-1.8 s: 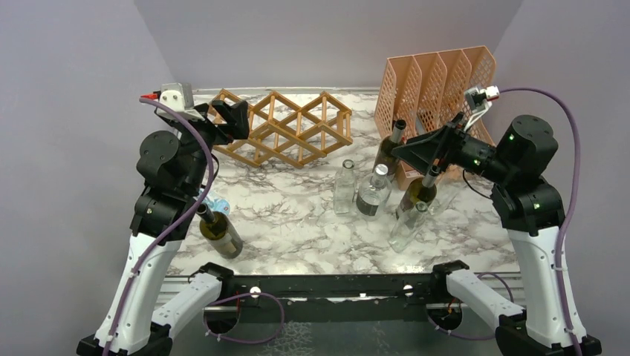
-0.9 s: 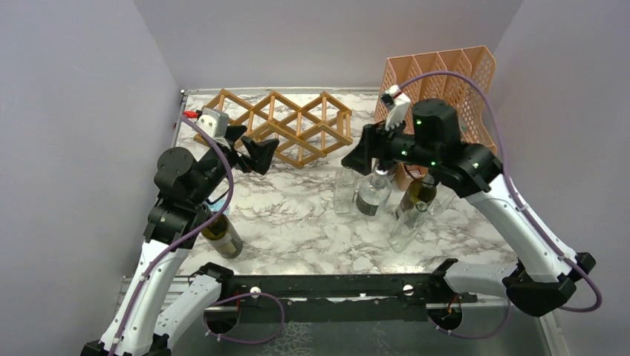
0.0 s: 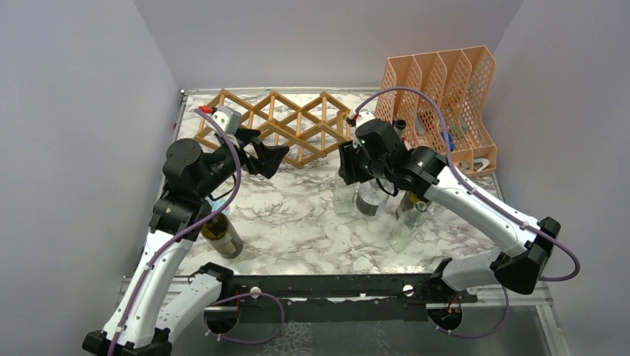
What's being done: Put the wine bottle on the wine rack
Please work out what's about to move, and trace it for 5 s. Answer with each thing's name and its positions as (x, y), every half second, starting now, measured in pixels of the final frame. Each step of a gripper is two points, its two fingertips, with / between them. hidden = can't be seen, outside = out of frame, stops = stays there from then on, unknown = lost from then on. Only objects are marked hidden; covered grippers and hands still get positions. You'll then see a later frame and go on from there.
short clear glass bottle: (345, 188) (340, 183) (333, 172) (328, 151) (326, 146) (327, 139) (334, 126) (325, 116) (324, 117) (326, 119) (352, 114)
robot's left gripper: (261, 130)/(288, 145) (272, 135)/(296, 151) (295, 145)/(315, 164) (308, 147)/(326, 168) (318, 154)/(328, 173) (321, 146)/(328, 165) (324, 108)/(331, 130) (326, 99)/(328, 119) (336, 110)/(334, 125) (337, 102)/(333, 128) (329, 89)/(334, 120)
robot's right gripper: (341, 172)/(355, 167) (338, 166)/(346, 163) (331, 147)/(340, 144) (330, 128)/(338, 124) (332, 127)/(339, 123) (339, 136)/(361, 126) (365, 134)/(390, 122) (347, 136)/(374, 122) (334, 155)/(356, 144) (338, 156)/(355, 147) (355, 146)/(374, 142)

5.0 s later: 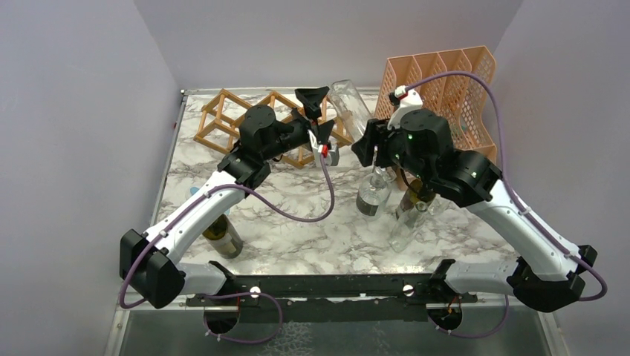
short clear glass bottle: (352, 114) (342, 130) (326, 151) (312, 169) (313, 160) (315, 153) (317, 151) (317, 150) (316, 151) (312, 152) (309, 152)
robot's left gripper: (329, 89)/(334, 120) (281, 92)/(305, 120) (247, 94)/(283, 106) (228, 112)/(259, 112) (224, 114)/(255, 113) (222, 117)/(253, 115) (222, 122)/(249, 119) (229, 122)/(236, 120) (229, 127)/(235, 125) (228, 135)/(237, 133) (219, 134)/(240, 130)
robot's right gripper: (354, 145)/(374, 142) (349, 159)/(368, 157) (324, 179)/(339, 175) (317, 192)/(332, 187) (317, 177)/(333, 174) (313, 179)/(329, 177) (315, 174)/(331, 173) (316, 173)/(332, 171) (314, 173)/(330, 171) (309, 171)/(324, 168) (305, 168)/(320, 166)

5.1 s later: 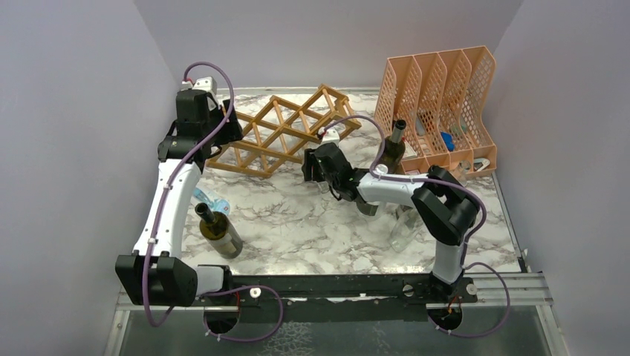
robot's left gripper: (217, 132)/(239, 128) (212, 124)/(236, 120) (211, 125)/(236, 121) (208, 121)/(235, 117) (208, 120)/(236, 118) (209, 121)/(237, 119) (209, 121)/(237, 119) (211, 122)/(239, 121) (221, 127)/(248, 129) (246, 137)/(271, 149) (249, 137)/(274, 148)
robot's right gripper: (304, 167)/(319, 165) (302, 160)/(317, 158) (298, 157)/(313, 155) (294, 157)/(316, 154) (300, 153)/(324, 150) (315, 173)/(330, 170) (316, 176)/(323, 174) (308, 167)/(320, 164) (314, 161)/(331, 157) (375, 158)/(396, 158) (404, 177)/(425, 178)

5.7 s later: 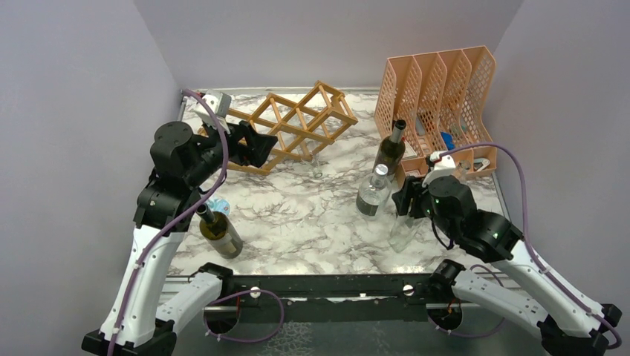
tall clear glass bottle: (408, 227) (401, 230) (374, 217) (331, 198) (314, 184) (310, 182) (311, 173) (315, 164) (311, 144) (313, 132) (316, 120)
robot's left gripper: (252, 128)/(276, 137) (258, 122)/(282, 131) (283, 132)/(303, 149) (307, 159)/(316, 182) (311, 169)/(318, 193) (312, 176)/(317, 197) (314, 167)/(317, 186) (302, 145)/(306, 167) (304, 117)/(305, 138) (306, 103)/(304, 120) (307, 102)/(304, 119)
robot's right gripper: (394, 194)/(412, 192) (401, 196)/(409, 194) (376, 184)/(383, 181) (329, 155)/(334, 152) (306, 141)/(310, 137) (301, 141)/(304, 136) (301, 139)/(308, 125) (335, 136)/(345, 114) (319, 142)/(334, 126) (311, 140)/(327, 127) (309, 138)/(323, 128)

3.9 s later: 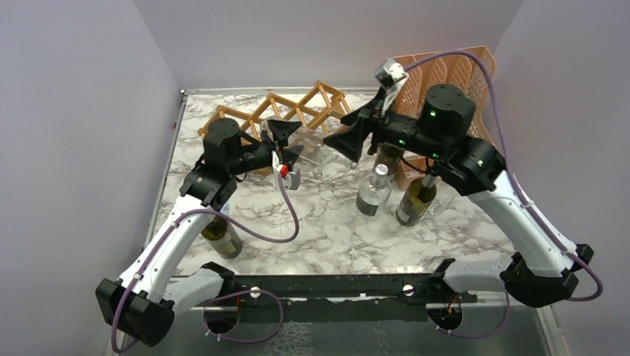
tall clear glass bottle: (310, 147) (313, 135) (316, 123) (323, 107) (308, 133) (293, 160) (278, 186) (277, 183) (273, 178) (266, 172) (263, 165)
robot's left gripper: (303, 124)/(304, 145) (307, 104)/(306, 122) (306, 102)/(304, 119) (307, 90)/(306, 117) (279, 72)/(304, 106) (223, 86)/(258, 84) (228, 116)/(260, 110) (234, 129)/(266, 125) (242, 126)/(272, 122) (246, 124)/(276, 121) (245, 121)/(276, 119)
robot's right gripper: (325, 139)/(339, 121) (313, 141)/(329, 127) (309, 139)/(323, 129) (326, 129)/(342, 122) (328, 149)/(343, 143) (308, 189)/(320, 180) (290, 204)/(304, 197) (283, 202)/(297, 199) (276, 192)/(290, 191) (266, 186)/(281, 186) (254, 172)/(269, 172)

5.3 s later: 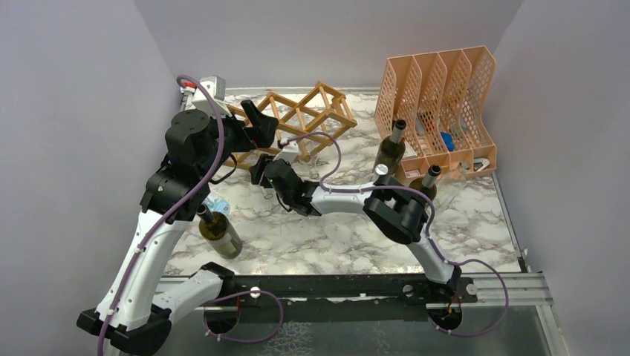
robot's left gripper: (245, 121)/(277, 119) (245, 121)/(276, 120) (246, 122)/(277, 121) (246, 121)/(277, 120) (245, 122)/(277, 122) (238, 122)/(271, 119) (243, 142)/(275, 143) (245, 153)/(276, 157) (250, 150)/(281, 155) (256, 147)/(286, 152) (261, 145)/(289, 152)
robot's right gripper: (252, 169)/(267, 169) (250, 162)/(264, 163) (248, 161)/(264, 163) (247, 162)/(270, 163) (253, 158)/(278, 160) (273, 158)/(298, 155) (336, 146)/(364, 141) (381, 142)/(412, 141) (413, 148)/(443, 152) (429, 164)/(440, 166) (422, 166)/(432, 166)

